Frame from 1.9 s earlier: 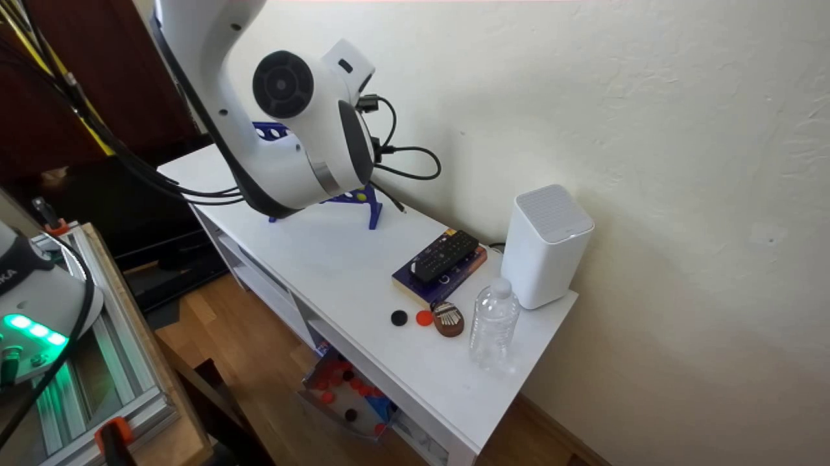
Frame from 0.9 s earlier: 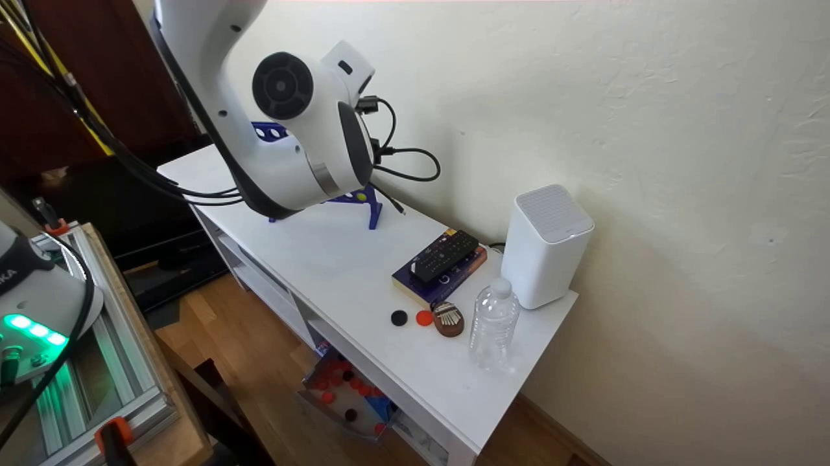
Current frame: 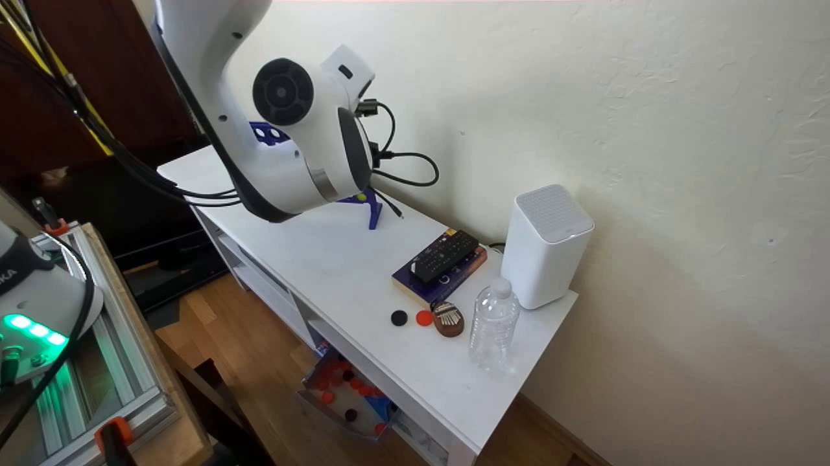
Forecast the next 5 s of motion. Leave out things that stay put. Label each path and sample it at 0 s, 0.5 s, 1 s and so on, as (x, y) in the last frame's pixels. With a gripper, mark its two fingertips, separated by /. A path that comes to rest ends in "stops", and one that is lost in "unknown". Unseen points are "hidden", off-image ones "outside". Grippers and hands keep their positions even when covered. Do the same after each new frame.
gripper: (357, 114)/(341, 115) (357, 117)/(342, 117) (355, 115)/(340, 115) (357, 117)/(341, 117) (355, 117)/(340, 117) (354, 117)/(339, 117) (356, 117)/(337, 117) (365, 123)/(331, 124) (366, 124)/(332, 124) (372, 120)/(331, 122) (371, 114)/(329, 116)

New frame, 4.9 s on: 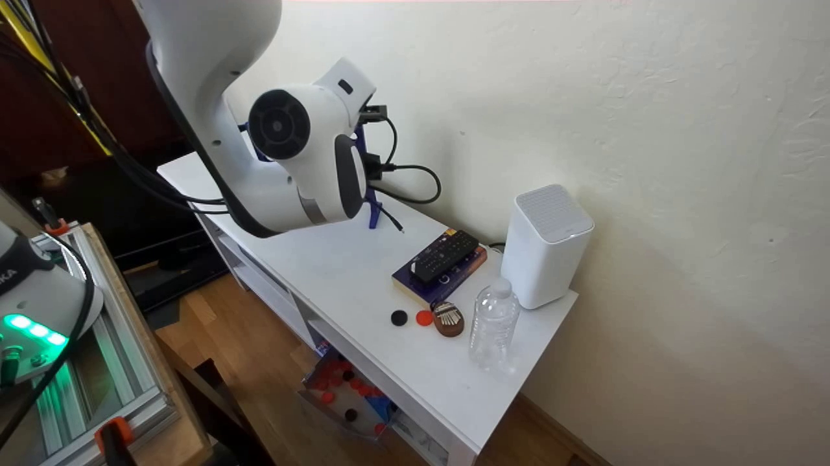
gripper: (372, 115)/(330, 117) (371, 116)/(328, 116) (364, 113)/(321, 110) (365, 125)/(323, 116) (349, 137)/(309, 126) (330, 151)/(293, 140) (327, 151)/(291, 142) (334, 116)/(298, 112) (338, 103)/(302, 100) (337, 123)/(305, 113) (339, 146)/(315, 126)

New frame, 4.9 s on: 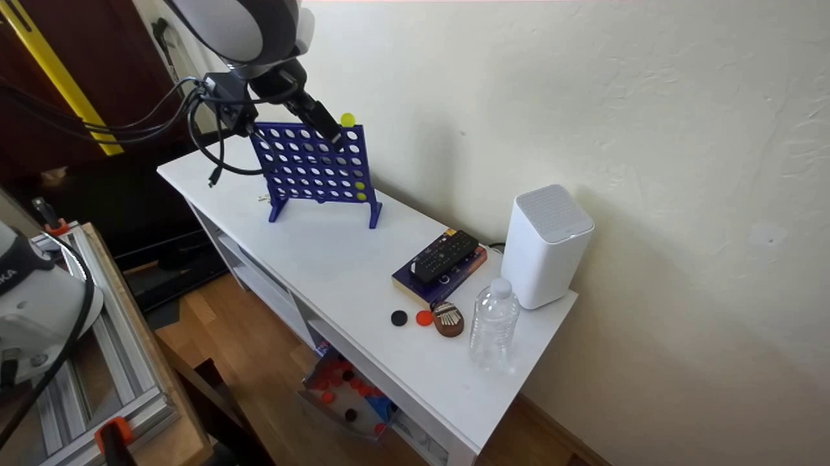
gripper: (339, 148)/(314, 128) (339, 128)/(316, 106) (348, 120)/(326, 97) (347, 105)/(327, 84) (348, 110)/(330, 91) (349, 117)/(330, 100) (351, 120)/(332, 103) (356, 122)/(338, 105) (359, 128)/(341, 110) stops

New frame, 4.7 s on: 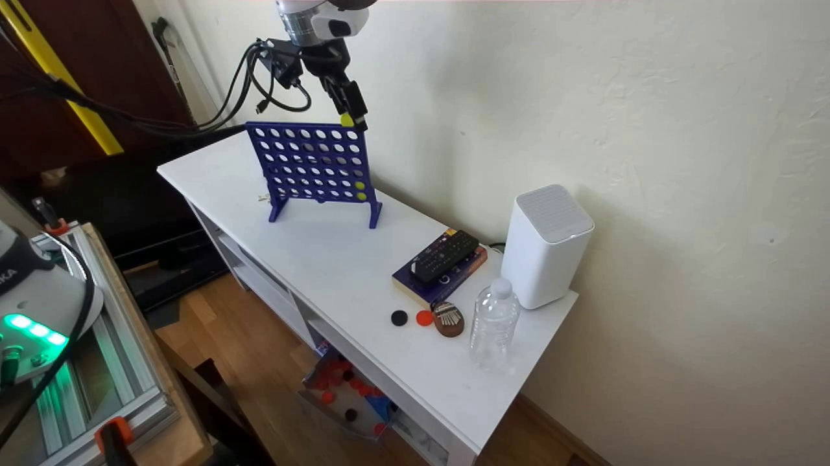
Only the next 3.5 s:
yellow game disc: (348, 120) (349, 121) (349, 121) (351, 128) (356, 158) (358, 175) stops
gripper: (362, 132)/(344, 114) (362, 132)/(345, 115) (364, 133)/(346, 116) (364, 133)/(347, 116) (364, 137)/(347, 120) (364, 140)/(346, 122) (358, 141)/(339, 122) (347, 145)/(325, 125)

